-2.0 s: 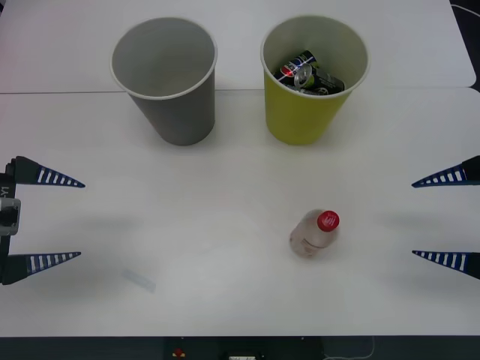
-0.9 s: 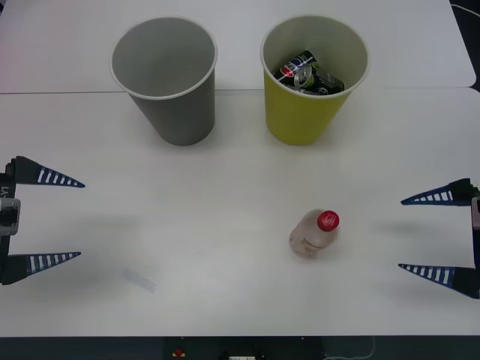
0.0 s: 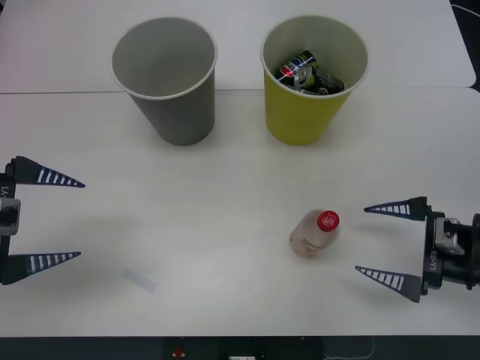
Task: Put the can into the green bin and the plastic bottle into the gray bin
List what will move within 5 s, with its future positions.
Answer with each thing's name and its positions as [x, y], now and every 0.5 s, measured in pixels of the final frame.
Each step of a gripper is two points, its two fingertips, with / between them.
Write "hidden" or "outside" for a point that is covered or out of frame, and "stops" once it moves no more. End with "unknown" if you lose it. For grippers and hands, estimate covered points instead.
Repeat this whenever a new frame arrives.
plastic bottle with red cap: [313, 233] [314, 233] [314, 232] [313, 233] [314, 232] [319, 224] [315, 209] [307, 194] [297, 174] [277, 124] [248, 69]
robot's right gripper: [360, 266]/[367, 212] [329, 262]/[340, 212] [302, 256]/[315, 209] [297, 246]/[305, 219] [298, 235]/[300, 226] [302, 230]/[304, 221] [295, 217]/[298, 209] [290, 203]/[295, 195] [279, 185]/[284, 176] [263, 140]/[269, 132] [233, 79]/[239, 72]

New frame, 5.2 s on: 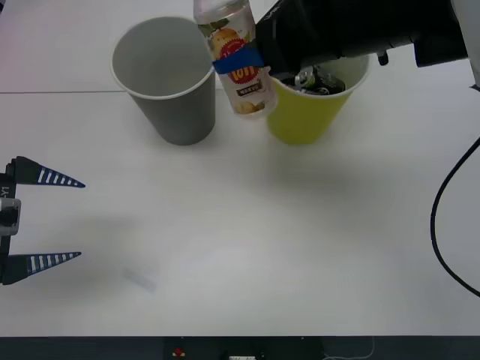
plastic bottle with red cap: [234, 47] [198, 17] [173, 17] [164, 24] [172, 68] [179, 100] [180, 103] stops
robot's right gripper: [216, 53]/[223, 46] [178, 12]/[186, 7] [156, 11]/[164, 6] [148, 15]/[156, 9] [126, 26]/[168, 1] [137, 26]/outside [171, 53]/[208, 12] [227, 110]/[251, 54] [271, 166]/[287, 102] [329, 216]/[334, 147] [365, 244]/[368, 174]

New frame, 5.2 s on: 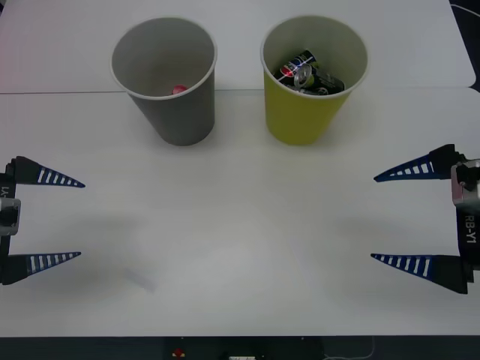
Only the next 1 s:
robot's right gripper: [378, 251]/[380, 181] [394, 257]/[396, 188] [403, 256]/[405, 190]

